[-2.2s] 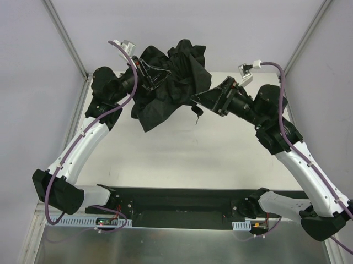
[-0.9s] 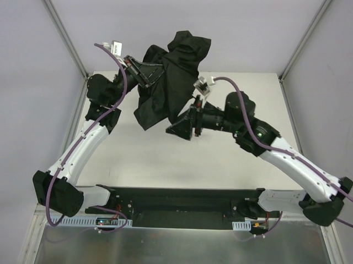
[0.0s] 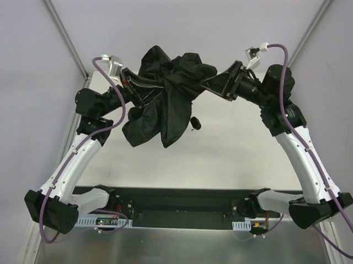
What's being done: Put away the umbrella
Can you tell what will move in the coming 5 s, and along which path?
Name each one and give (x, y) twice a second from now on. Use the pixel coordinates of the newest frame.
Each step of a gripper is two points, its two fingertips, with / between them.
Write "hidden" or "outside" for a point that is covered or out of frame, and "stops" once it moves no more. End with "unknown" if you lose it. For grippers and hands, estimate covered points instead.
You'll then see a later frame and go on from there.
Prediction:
black folding umbrella: (168, 97) (168, 92) (168, 81) (166, 86) (166, 94) (168, 102) (168, 101) (166, 96) (164, 90) (164, 90) (165, 97)
robot's left gripper: (163, 83)/(164, 86) (164, 76)/(166, 78) (160, 53)/(162, 55) (158, 61)/(159, 62) (169, 79)/(169, 81) (169, 85)/(169, 88) (170, 84)/(170, 87) (167, 77)/(168, 80) (158, 67)/(160, 68) (156, 65)/(158, 66) (162, 76)/(162, 79)
robot's right gripper: (201, 82)/(206, 86) (201, 83)/(201, 83) (169, 104)/(169, 104) (176, 108)/(176, 108) (179, 120)/(183, 120) (207, 116)/(210, 116) (202, 92)/(201, 99) (191, 91)/(191, 94) (172, 95)/(172, 95) (161, 104)/(162, 106) (206, 119)/(206, 116)

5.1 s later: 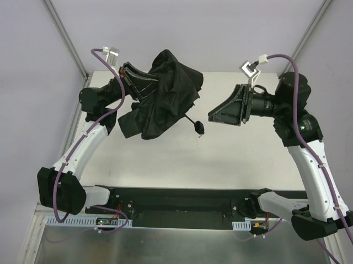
black folding umbrella: (165, 98) (165, 106) (164, 111) (162, 116) (161, 112) (162, 109) (173, 118) (204, 109) (236, 92) (193, 126) (190, 141)
robot's left gripper: (162, 78)/(163, 81) (165, 85)/(164, 87) (168, 91)/(167, 93) (173, 93)/(172, 95) (178, 89)/(177, 92) (182, 84)/(180, 86) (184, 84)/(182, 92) (148, 88)/(157, 93) (130, 132)/(141, 130) (126, 153)/(135, 147) (134, 157)/(141, 147)
robot's right gripper: (208, 116)/(209, 113) (185, 102)/(195, 97) (188, 105)/(200, 94) (165, 120)/(173, 110) (167, 111)/(173, 105) (161, 106)/(163, 103) (171, 112)/(171, 110) (199, 114)/(202, 112) (216, 92)/(221, 88) (184, 145)/(186, 141) (181, 156)/(184, 152)

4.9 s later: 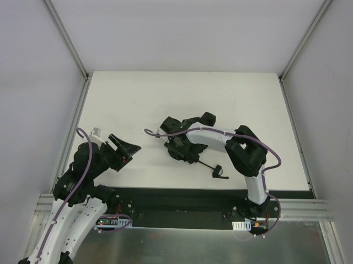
black folding umbrella: (190, 140) (189, 146) (187, 149) stops
robot's left gripper: (133, 156)/(140, 147) (145, 161)/(151, 146) (150, 163)/(156, 147) (157, 165)/(164, 151) (177, 152)/(181, 148) (180, 152)/(184, 149) (180, 127)/(190, 122) (186, 133)/(191, 131) (176, 124)/(187, 121) (186, 143)/(188, 143) (186, 145)/(188, 145)
robot's right gripper: (182, 156)/(184, 152) (177, 161)/(180, 158) (172, 164)/(184, 153) (198, 143)/(216, 147) (211, 141)/(220, 152) (211, 129)/(211, 129) (197, 123)/(197, 123) (189, 115)/(189, 115) (194, 115)/(194, 115) (191, 104)/(191, 104) (205, 117)/(205, 118)

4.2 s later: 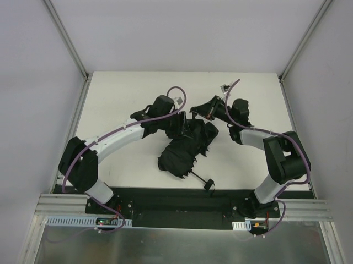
black folding umbrella: (187, 148) (187, 148) (187, 148) (186, 148) (186, 148) (186, 148) (186, 148) (186, 148) (186, 148) (186, 147) (185, 141)
robot's left gripper: (186, 136)/(192, 135) (186, 143)/(188, 142) (186, 146)/(189, 145) (186, 148)/(192, 146) (182, 144)/(189, 142) (185, 149)/(192, 146) (186, 149)/(194, 146) (176, 131)/(187, 125) (152, 152)/(156, 140) (148, 163)/(152, 149) (144, 163)/(148, 149)
robot's right gripper: (191, 109)/(191, 109) (200, 109)/(200, 109) (204, 116)/(208, 121) (201, 115)/(201, 115) (180, 105)/(180, 105) (196, 108)/(196, 109) (206, 119)/(207, 119) (213, 120)/(229, 123) (177, 168)/(189, 153) (174, 173)/(184, 156) (176, 160)/(179, 154)

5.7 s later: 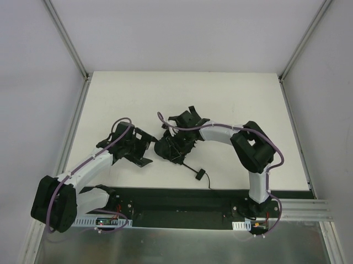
black folding umbrella: (179, 142) (179, 146) (180, 146) (181, 147) (181, 147) (181, 145) (178, 147) (175, 148) (176, 148) (178, 149) (180, 151)
robot's left gripper: (153, 159)/(160, 141) (160, 161)/(168, 146) (166, 154)/(168, 151) (163, 158)/(165, 154) (162, 161)/(164, 158) (160, 160)/(166, 152) (151, 158)/(160, 142) (157, 160)/(165, 145) (164, 153)/(165, 150) (163, 155)/(166, 150) (162, 158)/(165, 154)
robot's right gripper: (171, 159)/(173, 157) (170, 162)/(172, 162) (171, 160)/(173, 160) (164, 160)/(172, 146) (164, 165)/(171, 152) (166, 160)/(168, 157) (164, 159)/(166, 157) (163, 159)/(165, 158) (165, 159)/(167, 159) (167, 149)/(176, 143) (163, 165)/(169, 152)

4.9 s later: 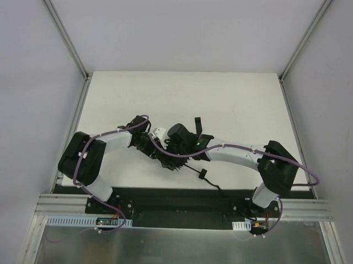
robot's left gripper: (162, 158)/(165, 153) (162, 161)/(165, 156) (153, 157)/(165, 142) (156, 161)/(166, 145) (165, 159)/(168, 154) (166, 159)/(169, 154) (165, 157)/(169, 153) (164, 154)/(168, 150) stops
robot's right gripper: (163, 165)/(170, 152) (167, 159)/(169, 156) (166, 158)/(169, 155) (163, 158)/(165, 157) (165, 159)/(167, 160) (170, 153)/(178, 152) (192, 147)/(199, 143) (191, 156)/(195, 151) (196, 158)/(197, 157) (188, 157)/(188, 157) (184, 162)/(189, 163)

